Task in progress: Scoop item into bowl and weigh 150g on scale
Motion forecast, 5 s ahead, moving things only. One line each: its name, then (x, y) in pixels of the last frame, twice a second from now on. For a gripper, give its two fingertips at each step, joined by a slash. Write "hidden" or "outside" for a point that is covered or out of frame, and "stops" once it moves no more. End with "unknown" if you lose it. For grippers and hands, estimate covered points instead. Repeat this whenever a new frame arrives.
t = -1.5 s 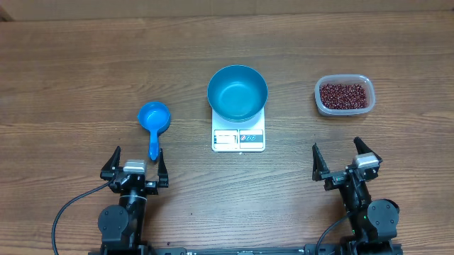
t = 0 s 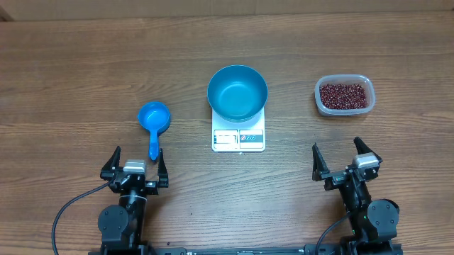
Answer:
robot's left gripper: (121, 148)/(160, 150) (119, 150)/(159, 152) (103, 134)/(147, 134) (100, 88)/(144, 91) (105, 80)/(144, 82) (121, 98)/(154, 99) (127, 109)/(159, 110) (127, 109)/(159, 110) (127, 110)/(159, 111) (127, 111)/(159, 112) (129, 118)/(160, 119)

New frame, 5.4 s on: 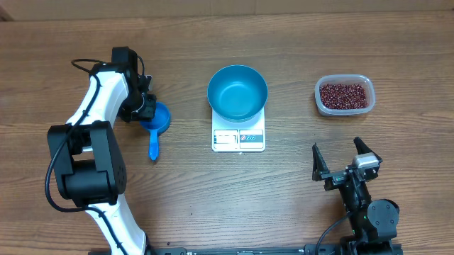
blue measuring scoop: (154, 125) (157, 126) (155, 115) (151, 70) (165, 38) (196, 32) (228, 43) (231, 47) stops
robot's left gripper: (140, 119)/(150, 119) (145, 118)/(145, 118) (143, 107)/(143, 107) (129, 66)/(130, 66) (150, 41)/(150, 41) (185, 45)/(185, 45) (211, 52)/(211, 52) (212, 57)/(212, 57) stops
robot's right gripper: (316, 146)/(355, 139) (316, 146)/(355, 139) (316, 146)/(355, 139) (316, 146)/(355, 139) (316, 146)/(355, 139) (316, 146)/(355, 139) (316, 146)/(355, 139) (318, 143)/(359, 132) (328, 142)/(370, 129) (324, 98)/(363, 92) (284, 65)/(306, 58)

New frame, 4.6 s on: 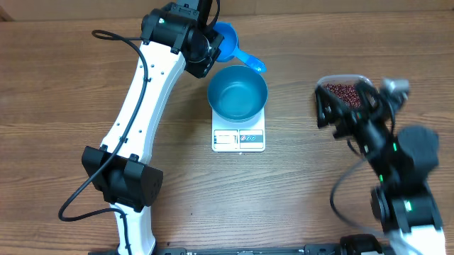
blue measuring scoop: (231, 45) (234, 47) (236, 48) (244, 50) (254, 54) (258, 56) (259, 56) (260, 57) (275, 52) (302, 55) (351, 41)
robot's left gripper: (212, 58)/(212, 58) (213, 59)/(213, 58) (214, 59)/(214, 59) (226, 63)/(226, 63) (237, 68)/(237, 67) (237, 68)/(238, 68) (229, 80)/(246, 55) (215, 74)/(240, 44) (151, 60)/(189, 50) (143, 58)/(183, 57) (143, 58)/(183, 57)
robot's right gripper: (317, 84)/(353, 78) (283, 63)/(300, 60) (277, 58)/(286, 69) (264, 62)/(272, 72) (266, 63)/(271, 69) (268, 65)/(269, 66) (268, 65)/(268, 65) (272, 66)/(272, 66) (286, 62)/(286, 62) (306, 51)/(306, 51) (356, 51)/(356, 51)

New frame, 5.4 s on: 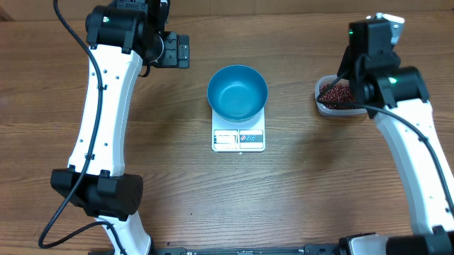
blue measuring scoop: hidden (370, 63) (369, 67) (369, 71) (366, 73) stops
robot's left gripper: (143, 58)/(183, 57) (164, 59)/(165, 59) (211, 73)/(211, 73) (250, 105)/(250, 105) (259, 129)/(259, 129) (250, 136)/(250, 136) (246, 135)/(246, 136) stops
robot's right gripper: (368, 62)/(368, 62) (359, 70)/(359, 70) (356, 64)/(356, 64) (368, 64)/(368, 64) (370, 64)/(370, 64) (367, 64)/(367, 64) stops

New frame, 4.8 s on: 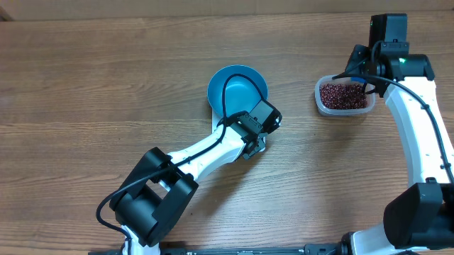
blue measuring scoop: (365, 73) (365, 73) (365, 73) (365, 73) (365, 73) (365, 75) (364, 83) hidden (353, 94) (352, 95) (348, 96)
robot's left gripper: (244, 135)/(244, 135) (241, 145)/(241, 145) (233, 114)/(244, 124) (179, 92)/(218, 111) (183, 106)/(219, 127) (185, 108)/(220, 130) stops
robot's right gripper: (365, 64)/(365, 64) (365, 64)/(365, 64) (365, 64)/(365, 64) (365, 64)/(365, 64) (365, 63)/(365, 63) (366, 64)/(366, 64) (365, 78)/(365, 78) (357, 83)/(358, 83) (351, 89)/(351, 89) (347, 93)/(347, 93) (339, 96)/(339, 96)

